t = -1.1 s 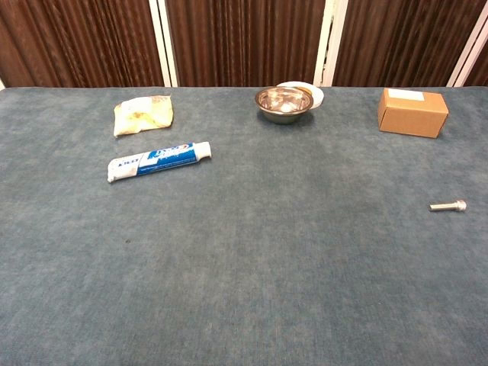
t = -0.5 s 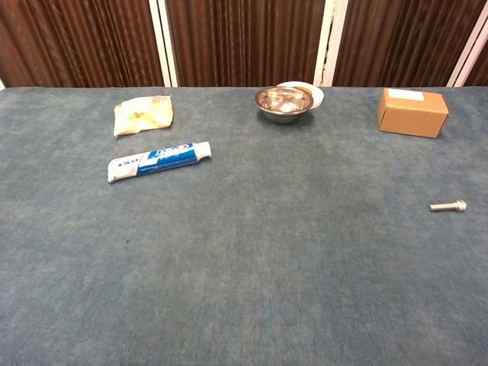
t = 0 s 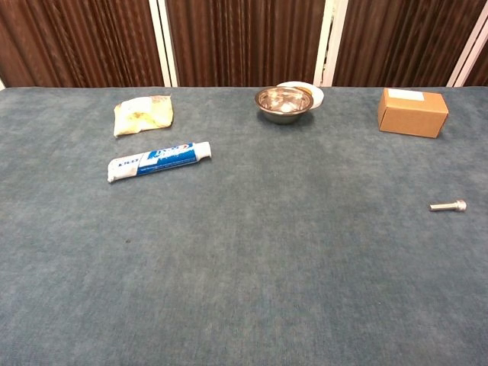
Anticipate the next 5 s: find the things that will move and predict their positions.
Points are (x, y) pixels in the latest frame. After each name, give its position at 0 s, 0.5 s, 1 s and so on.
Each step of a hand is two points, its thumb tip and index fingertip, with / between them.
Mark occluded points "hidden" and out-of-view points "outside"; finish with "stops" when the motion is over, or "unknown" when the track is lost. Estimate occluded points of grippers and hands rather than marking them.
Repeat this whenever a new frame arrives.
silver metal bolt: (448, 206) (448, 206) (448, 206) (448, 206) (448, 206) (448, 206) (448, 206) (447, 205) (447, 203) (445, 199) (447, 196)
five-fingered robot hand: outside (467, 216)/(433, 171) (455, 206)/(431, 181) (444, 207)/(424, 187) (440, 209)/(423, 191) (436, 210)/(423, 194) (433, 210)/(424, 198) (433, 210)/(427, 201) (435, 209)/(431, 200) (439, 201)/(434, 191) (451, 194)/(446, 185)

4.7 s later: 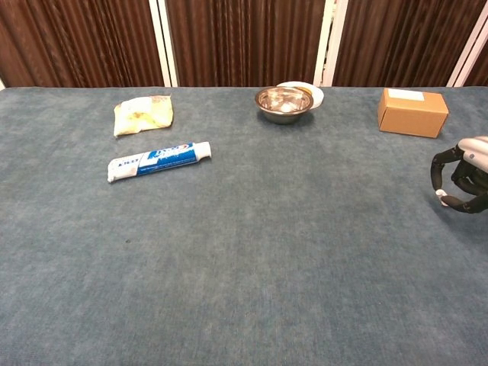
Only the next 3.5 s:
five-fingered robot hand: (443, 199)/(437, 188) (456, 191)/(452, 182) (458, 198)/(454, 189) (455, 196)/(450, 187) (454, 196)/(449, 186) (456, 198)/(444, 176) (457, 199)/(435, 157) outside

